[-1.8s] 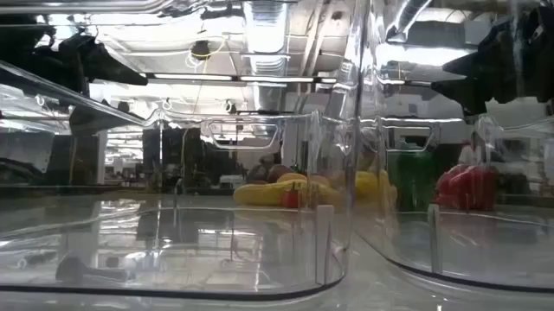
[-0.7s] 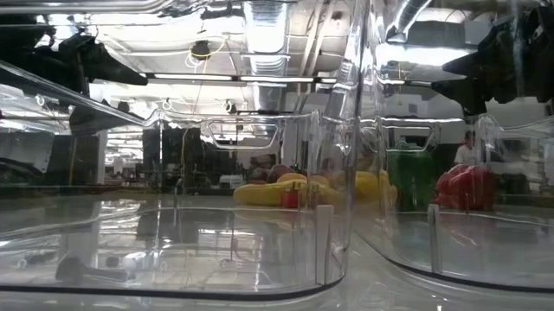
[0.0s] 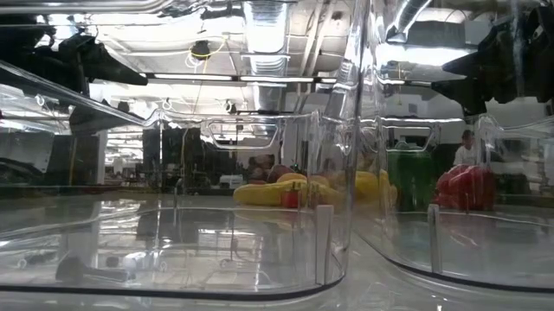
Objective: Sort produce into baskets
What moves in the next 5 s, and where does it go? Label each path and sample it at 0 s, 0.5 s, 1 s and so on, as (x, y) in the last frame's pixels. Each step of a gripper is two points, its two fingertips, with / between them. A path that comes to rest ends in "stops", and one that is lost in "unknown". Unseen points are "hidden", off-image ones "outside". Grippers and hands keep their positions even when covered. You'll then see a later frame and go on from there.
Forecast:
robot's left gripper: (144, 122)/(147, 88) (144, 122)/(147, 88) (144, 122)/(147, 88) (144, 122)/(147, 88) (144, 122)/(147, 88) (146, 115)/(154, 79) (145, 100)/(153, 58) (144, 106)/(151, 63) (132, 110)/(144, 71) (141, 105)/(149, 63) (181, 76)/(189, 30)
robot's right gripper: (443, 71)/(432, 89) (443, 71)/(432, 89) (443, 71)/(432, 89) (443, 71)/(432, 89) (443, 71)/(432, 89) (443, 71)/(432, 89) (443, 71)/(432, 89) (443, 36)/(431, 59) (439, 33)/(430, 58) (436, 36)/(429, 61) (428, 44)/(424, 68)

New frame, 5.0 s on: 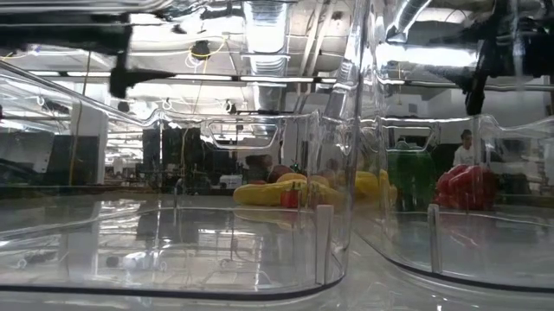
dark brown round fruit: (280, 179) (280, 179) (280, 179) (280, 179) (280, 179) (280, 179) (286, 143) (275, 81) (238, 92) (199, 167) (180, 169)
robot's left gripper: (181, 76)/(189, 30) (255, 104)/(272, 70) (282, 141)/(301, 129) (278, 172)/(288, 172) (278, 176)/(282, 177) (279, 176)/(282, 177) (278, 151)/(283, 144) (270, 71)/(273, 34) (248, 70)/(251, 37) (270, 82)/(284, 54) (295, 128)/(306, 116)
robot's right gripper: (428, 44)/(424, 68) (430, 36)/(427, 60) (440, 42)/(435, 66) (429, 52)/(428, 73) (428, 52)/(428, 73) (428, 51)/(428, 73) (428, 51)/(428, 73) (429, 50)/(428, 72) (435, 45)/(432, 68) stops

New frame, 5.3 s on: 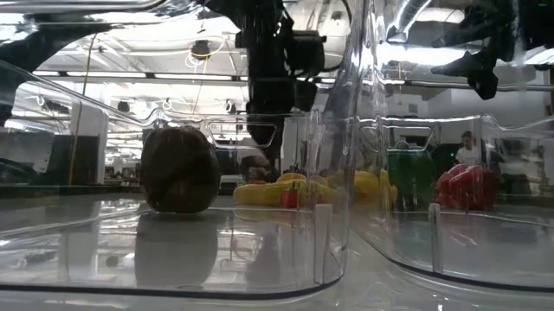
yellow squash: (286, 194) (286, 194) (288, 183) (303, 125) (337, 35) (362, 3) (390, 80) (428, 195) stops
robot's left gripper: (271, 165)/(275, 159) (264, 191)/(264, 192) (258, 198)/(259, 200) (276, 137)/(278, 134) (334, 37)/(337, 21) (362, 5)/outside (359, 22)/outside (249, 70)/(258, 25) (192, 111)/(187, 87) (180, 98)/(164, 42) (243, 67)/(241, 9)

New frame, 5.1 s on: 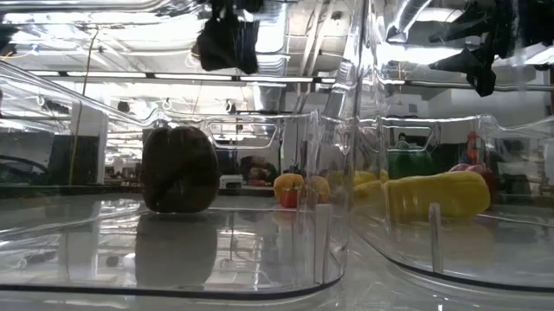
yellow lemon: (297, 188) (297, 188) (297, 188) (297, 183) (297, 177) (293, 116) (264, 88) (201, 177) (150, 180) stops
robot's left gripper: (253, 72)/(256, 20) (311, 80)/(324, 40) (301, 119)/(316, 110) (292, 176)/(310, 175) (286, 192)/(296, 191) (296, 109)/(304, 94) (262, 38)/outside (271, 74)/(294, 31) (297, 129)/(315, 111) (316, 140)/(340, 121) (335, 161)/(360, 147)
robot's right gripper: (431, 42)/(429, 66) (431, 44)/(430, 68) (426, 51)/(426, 72) (426, 50)/(426, 75) (425, 52)/(425, 77) (425, 52)/(425, 77) (425, 49)/(424, 74) (424, 49)/(423, 74) (419, 56)/(420, 82) (435, 7)/(428, 38) (444, 10)/(436, 43)

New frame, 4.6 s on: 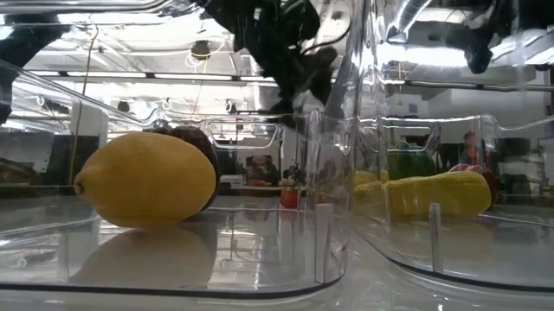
red tomato: (329, 180) (329, 180) (329, 180) (329, 180) (328, 127) (333, 53) (289, 8) (234, 43) (218, 86) (248, 146) (266, 176)
robot's left gripper: (321, 140)/(346, 121) (338, 158)/(362, 147) (317, 180)/(332, 181) (308, 186)/(321, 188) (322, 153)/(332, 146) (346, 65)/(349, 42) outside (224, 70)/(195, 38) (208, 98)/(189, 64) (246, 76)/(238, 26) (305, 114)/(316, 89)
robot's right gripper: (440, 8)/(432, 40) (443, 14)/(435, 46) (438, 21)/(432, 52) (427, 38)/(424, 66) (437, 43)/(437, 69) (460, 96)/(459, 110) (438, 70)/(449, 92) (446, 56)/(455, 79) (454, 49)/(456, 73) (456, 52)/(458, 74) (453, 96)/(453, 105)

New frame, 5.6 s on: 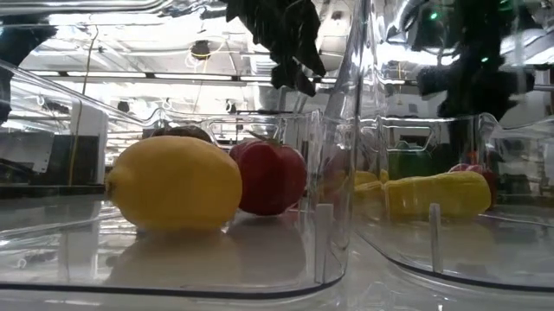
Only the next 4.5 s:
red bell pepper: (466, 187) (474, 189) (424, 91) (417, 16) (441, 11) (422, 3) (421, 1) (427, 0) (433, 0) (424, 3)
robot's left gripper: (318, 94)/(327, 76) (287, 94)/(288, 80) (265, 74)/(263, 61) (276, 52)/(273, 35) (273, 2)/outside outside outside outside outside outside
robot's right gripper: (468, 150)/(451, 153) (497, 189)/(475, 187) (422, 93)/(424, 110) outside/(419, 19) outside/(454, 35) outside/(423, 15) outside/(426, 13) outside/(435, 10) outside/(448, 13) outside/(430, 24)

